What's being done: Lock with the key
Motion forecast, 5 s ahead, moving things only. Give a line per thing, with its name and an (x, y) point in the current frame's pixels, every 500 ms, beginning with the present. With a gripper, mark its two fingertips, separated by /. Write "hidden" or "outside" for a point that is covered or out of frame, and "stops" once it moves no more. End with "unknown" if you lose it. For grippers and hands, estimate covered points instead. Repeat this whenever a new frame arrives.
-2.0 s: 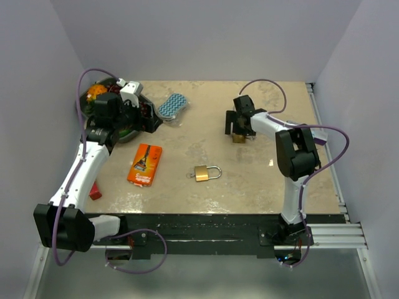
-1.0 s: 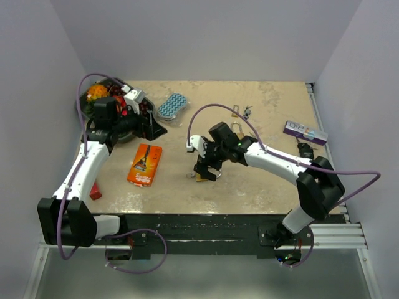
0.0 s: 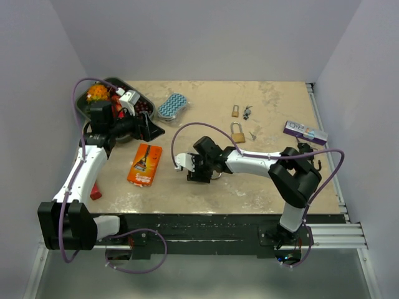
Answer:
large brass padlock: (207, 173) (206, 171) (206, 169) (207, 169) (207, 162) (201, 132) (196, 127) (193, 129) (192, 132) (194, 135) (201, 142)
small silver key: hidden hidden hidden hidden hidden hidden hidden hidden (197, 119) (205, 127) (214, 136)
robot's left gripper: (151, 126)/(164, 131) (149, 124)/(162, 128) (150, 124)/(162, 128) (149, 123)/(162, 127) (150, 131)/(162, 134) (176, 137)/(186, 141) (189, 138)/(198, 139) (192, 133)/(194, 133) (191, 137)/(191, 137) (185, 138)/(186, 138) (189, 142)/(189, 143)
robot's right gripper: (199, 179)/(198, 166) (197, 175)/(198, 165) (196, 171)/(205, 154) (197, 171)/(204, 159) (199, 158)/(210, 151) (194, 121)/(207, 120) (189, 115)/(201, 117) (186, 117)/(198, 120) (190, 111)/(206, 114) (208, 120)/(219, 107) (219, 152)/(219, 127)

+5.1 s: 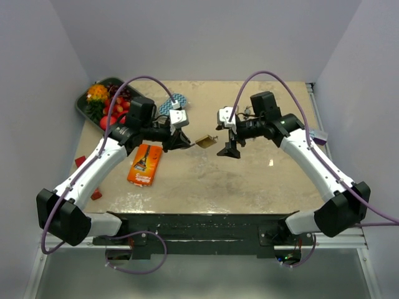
large brass padlock: (202, 143) (203, 147) (203, 147) (200, 145) (200, 137) (202, 129) (203, 129) (204, 129) (205, 129) (204, 126) (207, 130)
robot's left gripper: (190, 143)/(191, 144) (194, 146)/(194, 147) (195, 145)/(195, 146) (191, 131)/(193, 139) (170, 122)/(176, 131) (186, 129)/(189, 146) (191, 134)/(191, 135) (193, 136)/(193, 137) (198, 134)/(198, 135) (201, 132)/(201, 134) (198, 137)/(198, 138)
robot's right gripper: (217, 154)/(216, 130) (209, 154)/(208, 144) (208, 153)/(207, 149) (206, 152)/(205, 147) (205, 142)/(205, 138) (203, 136)/(203, 132) (201, 138)/(201, 134) (201, 138)/(202, 134) (201, 137)/(201, 132) (199, 135)/(199, 131) (205, 140)/(205, 136)

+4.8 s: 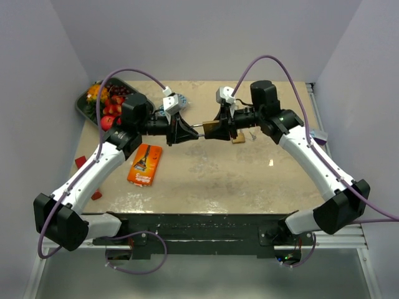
large brass padlock: (206, 129) (207, 132) (203, 137) (204, 135) (204, 134) (198, 133) (200, 134) (202, 135) (194, 126) (191, 130) (188, 137)
small silver key: hidden hidden hidden hidden hidden (215, 133) (216, 135) (217, 137) (233, 136) (252, 144) (254, 153)
robot's left gripper: (199, 134)/(199, 136) (199, 139)/(199, 140) (202, 123)/(203, 128) (197, 131)/(198, 138) (198, 131)/(198, 132) (193, 131)/(193, 131) (194, 132)/(194, 132) (196, 132)/(196, 132) (187, 123)/(187, 124) (185, 128)/(185, 128) (183, 134)/(183, 135)
robot's right gripper: (204, 137)/(204, 133) (206, 142)/(206, 138) (203, 144)/(203, 141) (202, 142)/(203, 139) (204, 145)/(204, 134) (218, 136)/(220, 127) (216, 136)/(217, 132) (217, 136)/(217, 136) (238, 137)/(238, 137) (255, 146)/(255, 146) (256, 155)/(257, 155)

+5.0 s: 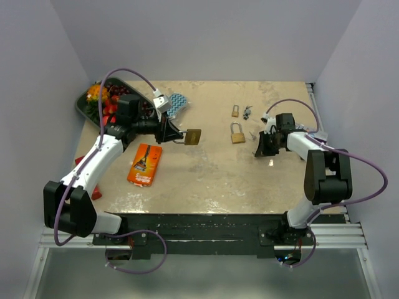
large brass padlock: (188, 137) (189, 138) (192, 141) (203, 151) (206, 153) (207, 154) (208, 154) hidden (241, 160) stops
small silver key: (254, 154) (255, 156) (259, 162) (259, 162) hidden hidden hidden hidden (259, 162) stops
robot's left gripper: (183, 134)/(183, 135) (184, 136)/(184, 136) (187, 139)/(187, 140) (198, 148)/(199, 148) (204, 149)/(204, 149) (205, 149)/(205, 149) (202, 145)/(206, 148) (174, 120)/(185, 125) (172, 122)/(184, 127) stops
robot's right gripper: (256, 155)/(257, 155) (257, 157)/(257, 157) (254, 163)/(261, 164) (234, 141)/(249, 128) (210, 163)/(215, 139) (208, 164)/(211, 141) (210, 161)/(214, 145) (232, 164)/(246, 158) (235, 163)/(249, 162) (233, 162)/(247, 162) (229, 147)/(249, 146)

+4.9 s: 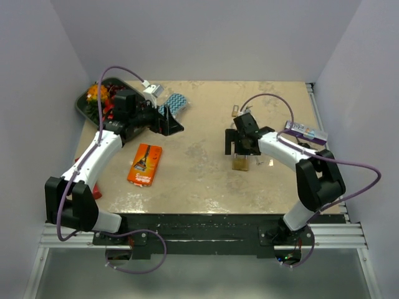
black padlock: hidden hidden (309, 158) (309, 158) (309, 158) (307, 162) (303, 149) (265, 120) (230, 114) (221, 112) (219, 110)
robot's left gripper: (170, 122)/(183, 128) (163, 101)/(177, 107) (166, 102)/(178, 108) (165, 107)/(177, 114) (166, 110)/(177, 117) (166, 108)/(177, 115) (166, 110)/(177, 117) (193, 114)/(202, 124) (213, 119)/(224, 127) (219, 125)/(226, 129) (221, 122)/(223, 123)
robot's right gripper: (228, 153)/(249, 153) (250, 126)/(272, 119) (292, 151)/(313, 148) (299, 154)/(318, 153) (299, 153)/(313, 152) (297, 156)/(309, 157) (293, 140)/(305, 142) (261, 104)/(271, 108) (223, 97)/(233, 103) (217, 94)/(226, 101) (215, 95)/(224, 102)

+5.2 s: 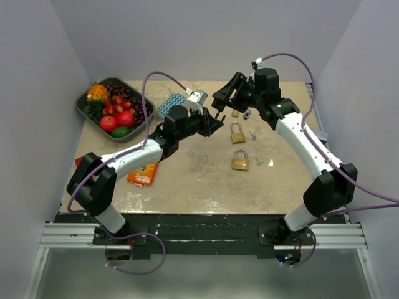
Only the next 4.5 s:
black padlock: (219, 110) (203, 115) (203, 138) (202, 146) (204, 145) (203, 142) (202, 140) (202, 138) (203, 137) (206, 126)
black-headed key bunch: hidden (218, 108) (221, 143) (222, 151) (223, 154) (223, 154) hidden hidden hidden (225, 134)
robot's left gripper: (221, 123)/(222, 123) (201, 128)/(201, 129) (194, 144)/(194, 145) (192, 151)/(192, 152) (196, 149)/(195, 150) (196, 147)/(196, 148) (193, 142)/(193, 144) (195, 142)/(195, 144) (196, 141)/(196, 143) (190, 127)/(191, 139)
robot's right gripper: (215, 95)/(224, 102) (220, 90)/(236, 95) (228, 122)/(237, 103) (223, 153)/(222, 130) (211, 158)/(210, 143) (209, 151)/(209, 144) (204, 149)/(205, 142) (202, 149)/(204, 136) (203, 145)/(204, 138) (206, 136)/(207, 131)

